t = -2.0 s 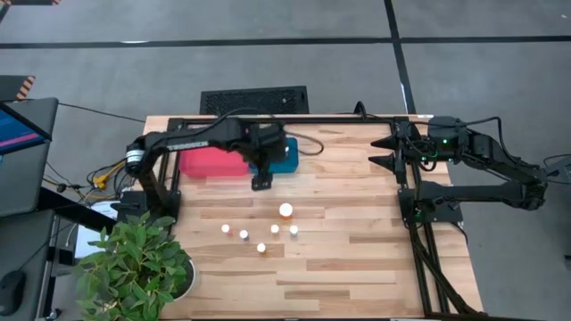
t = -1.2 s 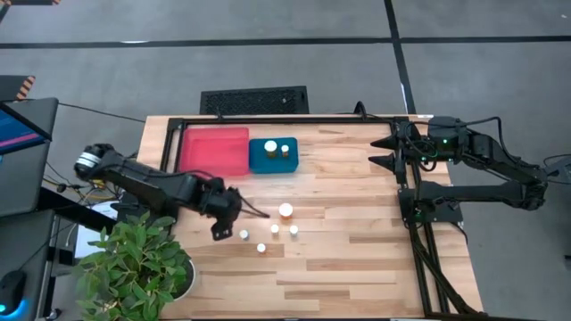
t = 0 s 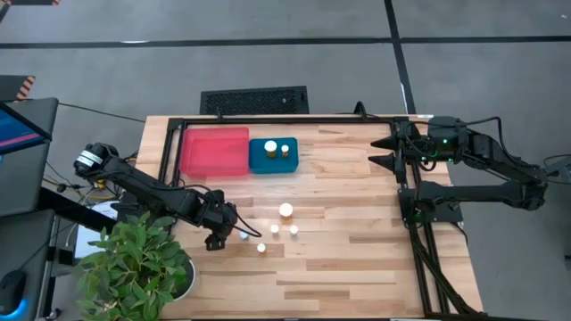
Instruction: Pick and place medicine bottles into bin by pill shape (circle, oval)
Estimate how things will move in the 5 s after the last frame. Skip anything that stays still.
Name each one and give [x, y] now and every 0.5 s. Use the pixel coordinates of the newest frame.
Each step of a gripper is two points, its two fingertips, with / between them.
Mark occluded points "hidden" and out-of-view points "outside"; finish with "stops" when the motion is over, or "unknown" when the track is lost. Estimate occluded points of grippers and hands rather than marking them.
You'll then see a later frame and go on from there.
robot's left gripper: [227, 217]/[228, 234] [228, 219]/[228, 236] [227, 226]/[227, 235] [228, 226]/[228, 233] [237, 211]/[239, 218] [238, 173]/[242, 178] [230, 142]/[235, 146] [235, 142]/[241, 146] stops

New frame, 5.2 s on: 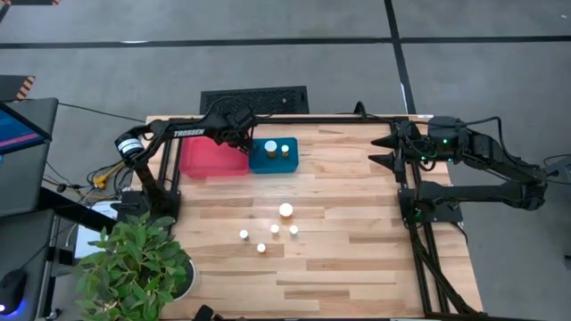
robot's left gripper: [238, 140]/[246, 145] [237, 142]/[247, 149] [233, 146]/[244, 151] [239, 152]/[247, 159] [246, 203]/[247, 221] [249, 222]/[246, 241] [248, 227]/[244, 244] [249, 229]/[245, 242] [248, 230]/[246, 240] [247, 231]/[246, 238] [247, 212]/[248, 218]

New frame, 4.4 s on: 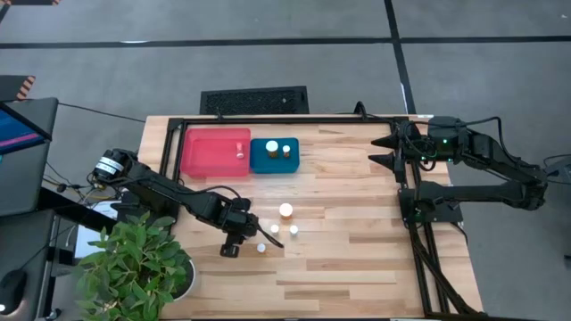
small white-capped bottle of dark pills: [244, 235] hidden hidden hidden hidden hidden hidden [230, 144] stops
robot's left gripper: [248, 232]/[246, 238] [246, 219]/[246, 225] [244, 168]/[247, 173] [222, 139]/[227, 142] [226, 139]/[231, 142] [227, 138]/[232, 141] [229, 141]/[234, 143] [227, 140]/[236, 144] [227, 133]/[239, 140] [263, 153]/[269, 163] [286, 182]/[286, 201]

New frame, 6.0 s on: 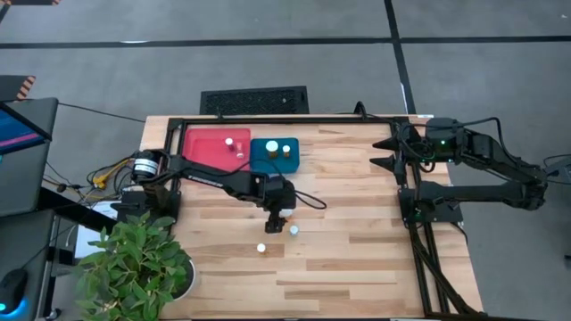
robot's left gripper: [288, 202]/[287, 221] [287, 204]/[286, 217] [285, 203]/[286, 215] [275, 165]/[282, 176] [261, 153]/[268, 162] [262, 146]/[270, 155] stops

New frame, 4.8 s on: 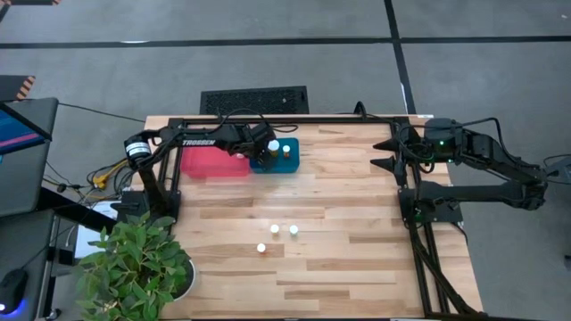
robot's left gripper: [259, 149]/[266, 157] [259, 151]/[270, 162] [260, 146]/[271, 158] [248, 147]/[260, 160] [226, 134]/[239, 145] [222, 133]/[234, 145] [224, 136]/[234, 145] [223, 141]/[231, 148] [226, 139]/[232, 146] [229, 142]/[233, 145] [249, 129]/[252, 132]

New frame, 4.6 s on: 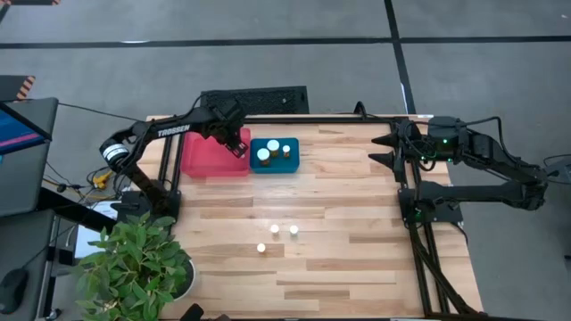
robot's left gripper: [231, 140]/[235, 144] [256, 129]/[260, 133] [276, 150]/[279, 155] [277, 154]/[280, 159] [277, 156]/[279, 161] [277, 157]/[279, 162] [277, 155]/[279, 162] [277, 153]/[280, 162] [279, 150]/[283, 162] [278, 200]/[278, 218] [279, 217]/[279, 237]

